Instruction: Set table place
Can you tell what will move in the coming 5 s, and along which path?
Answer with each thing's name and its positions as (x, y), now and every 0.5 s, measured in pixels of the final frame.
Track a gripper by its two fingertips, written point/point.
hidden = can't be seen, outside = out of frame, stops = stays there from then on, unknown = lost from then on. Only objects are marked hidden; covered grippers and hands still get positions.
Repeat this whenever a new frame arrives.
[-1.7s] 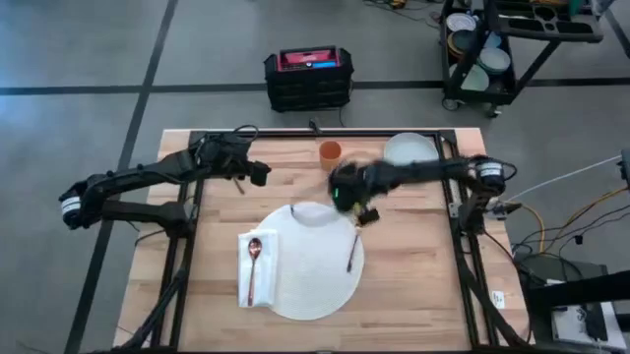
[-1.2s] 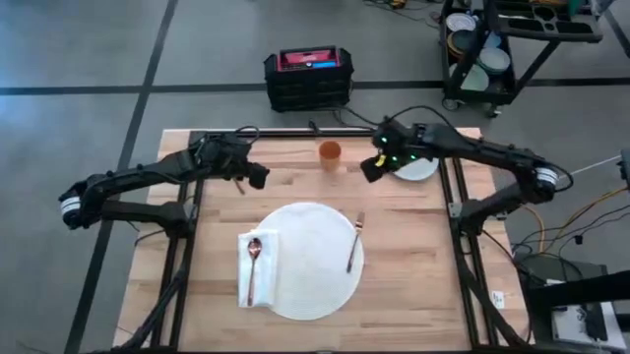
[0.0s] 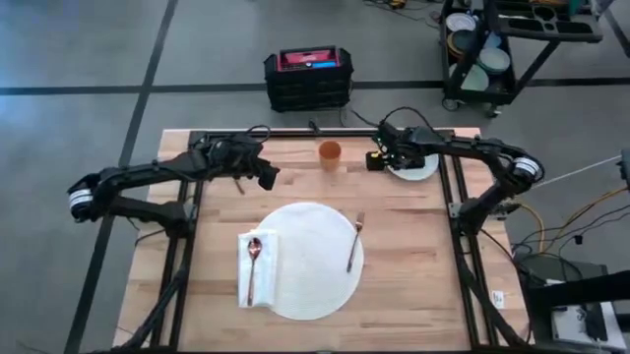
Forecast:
pale grey-green plate: (411, 156) (406, 155) (401, 154) (390, 162) (354, 206) (324, 240) (308, 256) (305, 262) stops
right gripper: (388, 161)/(397, 167) (385, 160)/(392, 165) (383, 158)/(388, 162) (373, 167)/(377, 170) (336, 215)/(340, 218) (305, 252)/(309, 255) (289, 268)/(293, 271) (285, 270)/(298, 277) (293, 248)/(311, 255) (300, 231)/(321, 237) (314, 230)/(334, 234)

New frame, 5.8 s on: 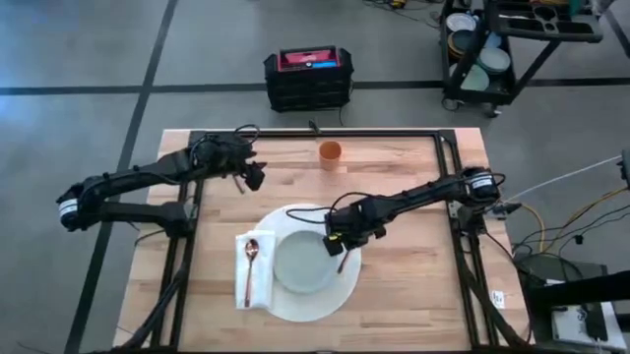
right gripper: (345, 243)/(361, 246) (348, 244)/(356, 246) (348, 245)/(354, 247) (351, 249)/(356, 251) (354, 254)/(359, 256) (355, 254)/(361, 256) (351, 257)/(364, 260) (350, 263)/(364, 266) (353, 274)/(364, 276) (354, 277)/(360, 279) (350, 267)/(356, 268)

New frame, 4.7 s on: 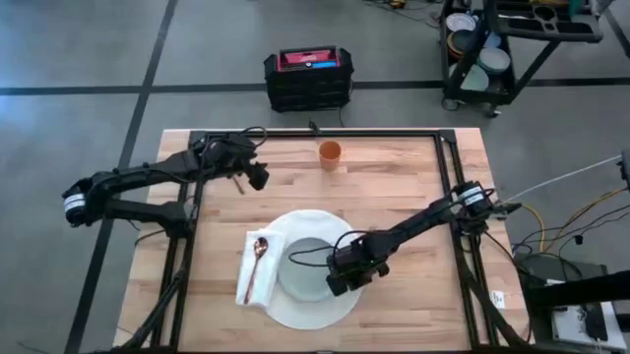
pale grey-green plate: (308, 269) (301, 257) (296, 248) (298, 249) (298, 249) (300, 249) (302, 249) (308, 248) stops
round white placemat: (308, 269) (300, 258) (295, 250) (298, 250) (298, 250) (300, 250) (301, 250) (306, 249) stops
right gripper: (352, 276)/(358, 278) (349, 260)/(354, 262) (347, 249)/(352, 250) (346, 243)/(351, 244) (345, 240)/(350, 241) (347, 239)/(352, 240) (351, 240)/(356, 241) (353, 239)/(358, 240) (351, 234)/(362, 237) (367, 225)/(379, 229) (390, 225)/(395, 233)

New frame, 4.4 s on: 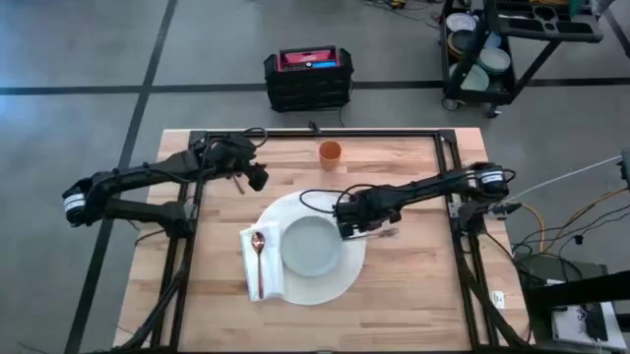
right gripper: (362, 225)/(376, 228) (385, 225)/(392, 232) (397, 227)/(399, 235) (393, 229)/(395, 234) (390, 228)/(392, 232) (384, 226)/(387, 230) (379, 219)/(386, 225) (376, 213)/(385, 221) (360, 231)/(372, 238) (350, 243)/(363, 249) (350, 246)/(360, 251)

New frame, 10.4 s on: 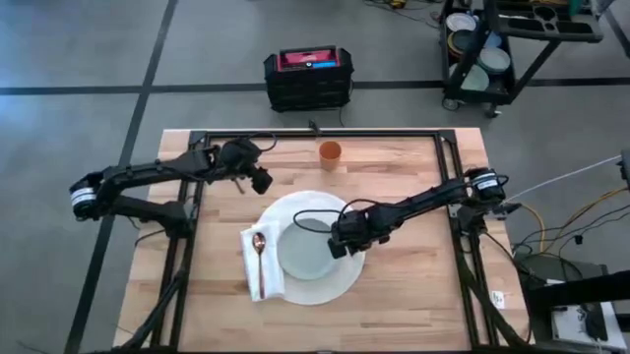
left gripper: (233, 180)/(251, 162) (233, 180)/(251, 162) (233, 180)/(251, 162) (233, 180)/(251, 162) (233, 180)/(251, 162) (232, 180)/(250, 162) (222, 184)/(238, 167) (212, 188)/(225, 171) (223, 169)/(230, 150) (223, 162)/(230, 147) (222, 160)/(231, 154)
right gripper: (355, 247)/(360, 249) (357, 249)/(362, 251) (359, 251)/(364, 253) (362, 258)/(367, 260) (360, 256)/(370, 259) (356, 245)/(371, 249) (341, 207)/(355, 212) (325, 168)/(340, 176) (321, 163)/(337, 172) stops

